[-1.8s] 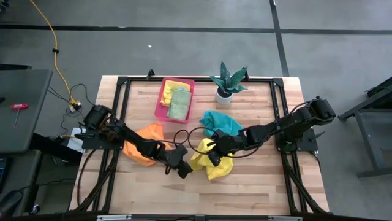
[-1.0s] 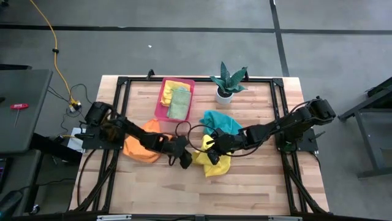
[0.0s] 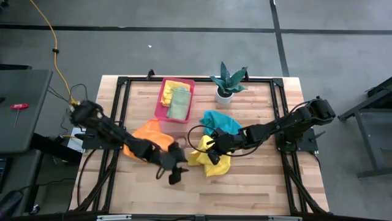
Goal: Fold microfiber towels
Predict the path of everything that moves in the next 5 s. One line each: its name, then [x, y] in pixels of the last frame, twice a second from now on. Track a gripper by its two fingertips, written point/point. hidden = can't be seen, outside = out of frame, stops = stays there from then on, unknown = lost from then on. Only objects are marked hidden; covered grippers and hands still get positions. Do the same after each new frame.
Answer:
yellow microfiber towel: [211, 157] [211, 157] [211, 157] [210, 157] [207, 159] [204, 159] [204, 158] [205, 153] [205, 149] stops
robot's left gripper: [188, 163]/[188, 172] [193, 163]/[192, 172] [192, 161]/[191, 168] [187, 166]/[187, 166] [178, 155]/[178, 155] [174, 147]/[174, 147] [181, 139]/[181, 139] [184, 136]/[184, 136] stops
robot's right gripper: [207, 151]/[207, 151] [208, 151]/[208, 151] [208, 152]/[208, 152] [208, 152]/[208, 152] [217, 160]/[218, 158] [209, 166]/[211, 158] [215, 160]/[216, 153] [205, 154]/[206, 151] [204, 132]/[205, 130] [207, 164]/[208, 159] [201, 162]/[203, 155]

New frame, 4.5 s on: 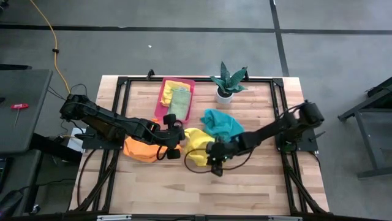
yellow microfiber towel: [203, 149] [203, 149] [204, 149] [201, 145] [199, 122] [200, 134] [201, 156] [206, 171] [213, 183] stops
teal microfiber towel: [222, 125] [222, 125] [222, 125] [222, 125] [222, 125] [221, 127] [221, 129] [221, 133] [221, 138] stops
robot's left gripper: [185, 136]/[185, 136] [185, 136]/[185, 136] [185, 135]/[185, 135] [175, 122]/[175, 122] [167, 103]/[167, 103] [164, 114]/[164, 114] [163, 174]/[163, 174] [160, 197]/[160, 197] [161, 197]/[161, 197] [171, 190]/[171, 191] [177, 199]/[172, 208]
robot's right gripper: [207, 164]/[208, 159] [201, 162]/[203, 155] [202, 162]/[203, 160] [207, 151]/[207, 151] [229, 120]/[229, 120] [235, 130]/[235, 130] [230, 181]/[230, 181] [231, 216]/[231, 216] [239, 220]/[239, 220] [233, 214]/[233, 214] [233, 213]/[233, 213]

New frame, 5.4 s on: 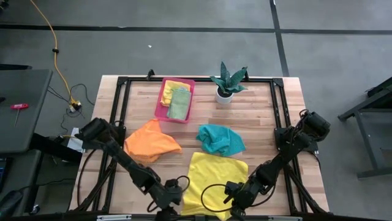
yellow microfiber towel: [214, 185] [214, 185] [214, 185] [214, 185] [213, 182] [215, 181] [216, 179] [219, 176] [220, 175] stops
robot's left gripper: [178, 207]/[177, 215] [181, 208]/[180, 216] [181, 212]/[180, 216] [180, 215]/[180, 216] [176, 197]/[176, 197] [190, 172]/[190, 172] [193, 165]/[193, 165] [197, 158]/[197, 158] [194, 161]/[194, 161] [192, 157]/[192, 157] [190, 160]/[190, 160]
robot's right gripper: [232, 212]/[232, 212] [231, 211]/[231, 211] [231, 211]/[231, 211] [231, 211]/[231, 211] [236, 213]/[236, 213] [237, 197]/[237, 197] [243, 185]/[243, 185] [249, 177]/[249, 177] [248, 168]/[248, 168] stops

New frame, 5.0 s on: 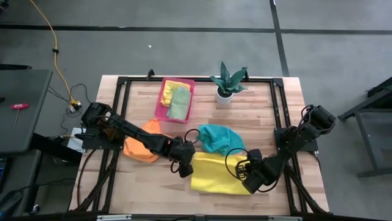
robot's left gripper: [190, 160]/[190, 160] [193, 153]/[193, 153] [192, 147]/[193, 151] [197, 162]/[197, 168] [196, 169]/[197, 176] [196, 169]/[197, 176] [196, 170]/[196, 177] [196, 170]/[196, 177] [196, 170]/[196, 177] [196, 170]/[196, 177] [193, 169]/[193, 175]
robot's right gripper: [249, 168]/[250, 168] [248, 166]/[256, 164] [246, 168]/[254, 165] [246, 173]/[252, 169] [244, 173]/[249, 171] [243, 171]/[247, 169] [244, 171]/[246, 171] [242, 168]/[242, 168] [248, 160]/[248, 160] [251, 155]/[255, 155] [242, 170]/[246, 167]

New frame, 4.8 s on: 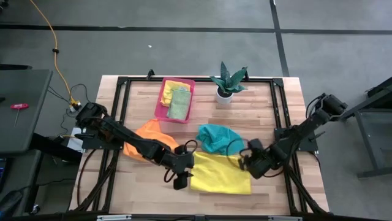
yellow microfiber towel: [221, 174] [221, 174] [221, 174] [221, 174] [221, 174] [221, 174] [214, 177] [211, 175] [210, 175] stops
teal microfiber towel: [221, 139] [221, 139] [221, 139] [221, 139] [221, 139] [221, 139] [221, 139] [221, 139] [226, 133] [235, 124] [242, 116]
robot's left gripper: [193, 169]/[193, 175] [193, 168]/[193, 175] [189, 165]/[188, 172] [193, 155]/[192, 162] [197, 165]/[198, 170] [201, 184]/[201, 184] [190, 188]/[190, 188] [190, 180]/[190, 180] [187, 183]/[187, 183] [188, 186]/[188, 186] [192, 180]/[192, 180]
robot's right gripper: [244, 161]/[250, 158] [238, 166]/[239, 165] [238, 153]/[238, 153] [250, 153]/[250, 153] [256, 164]/[256, 164] [250, 158]/[250, 158] [242, 151]/[242, 151] [224, 142]/[224, 142] [223, 141]/[223, 141] [241, 118]/[241, 118] [233, 123]/[233, 123]

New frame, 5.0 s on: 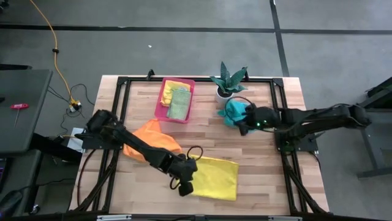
robot's left gripper: [192, 180]/[192, 180] [179, 183]/[179, 183] [175, 191]/[175, 191] [177, 191]/[175, 193] [176, 187]/[174, 193] [175, 188]/[173, 193] [174, 190]/[174, 191] [174, 190]/[174, 190] [173, 193]/[173, 193] [177, 186]/[177, 186] [180, 171]/[180, 171]
robot's right gripper: [233, 123]/[233, 123] [231, 153]/[231, 153] [233, 185]/[233, 185] [230, 196]/[230, 194] [230, 197]/[231, 190] [233, 203]/[232, 195] [232, 204]/[232, 197] [234, 196]/[234, 195] [238, 197]/[238, 197] [239, 183]/[239, 182] [240, 171]/[240, 171]

